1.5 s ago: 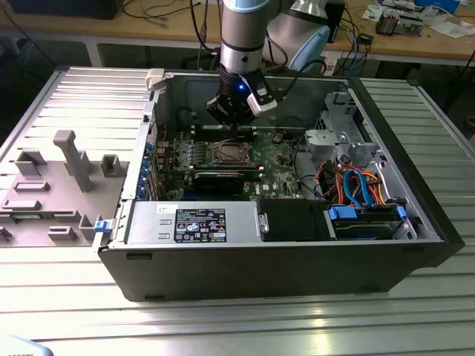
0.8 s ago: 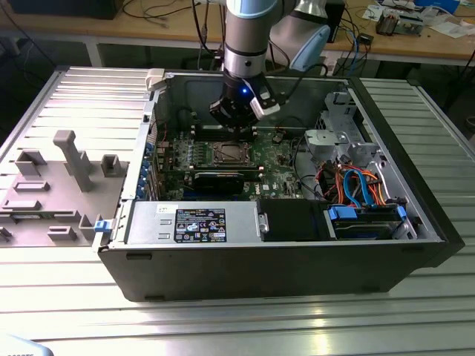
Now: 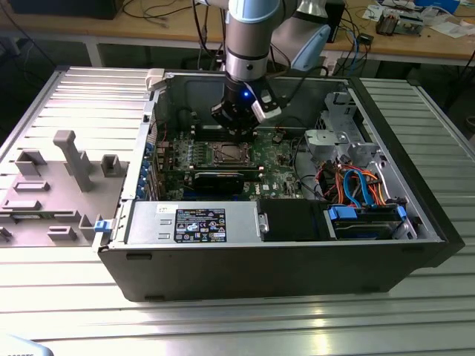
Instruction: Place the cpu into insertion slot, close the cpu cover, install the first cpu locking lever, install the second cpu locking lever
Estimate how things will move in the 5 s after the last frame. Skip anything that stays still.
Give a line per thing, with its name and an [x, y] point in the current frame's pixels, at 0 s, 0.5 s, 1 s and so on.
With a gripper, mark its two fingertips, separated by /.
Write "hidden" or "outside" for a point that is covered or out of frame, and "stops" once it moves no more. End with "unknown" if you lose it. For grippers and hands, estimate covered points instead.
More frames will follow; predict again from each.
gripper: [237, 141]/[236, 141] [238, 140]/[237, 140] [238, 137]/[238, 137] [238, 137]/[238, 137] [238, 139]/[238, 139] [238, 141]/[238, 141] [239, 145]/[239, 145] [239, 145]/[239, 145] [240, 138]/[240, 138] [241, 130]/[241, 130] [242, 124]/[241, 124]

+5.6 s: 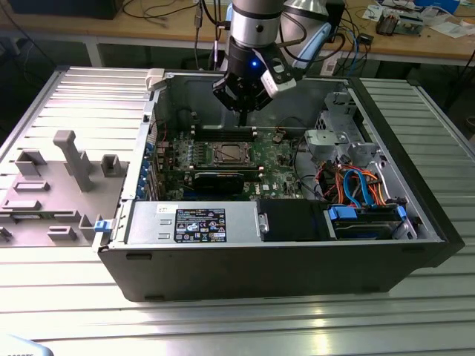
gripper: [242, 124]/[241, 124] [242, 124]/[241, 124] [242, 124]/[241, 124] [242, 128]/[242, 128] [242, 132]/[242, 132] [243, 137]/[242, 137] [243, 141]/[242, 141] [241, 144]/[241, 144] [239, 146]/[238, 146] [227, 151]/[227, 151] [218, 156]/[217, 156]

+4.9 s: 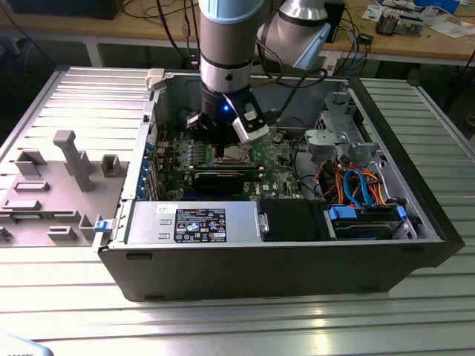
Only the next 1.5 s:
gripper: [220, 155]/[219, 155] [214, 159]/[213, 160] [213, 162]/[213, 162] [211, 164]/[211, 164]

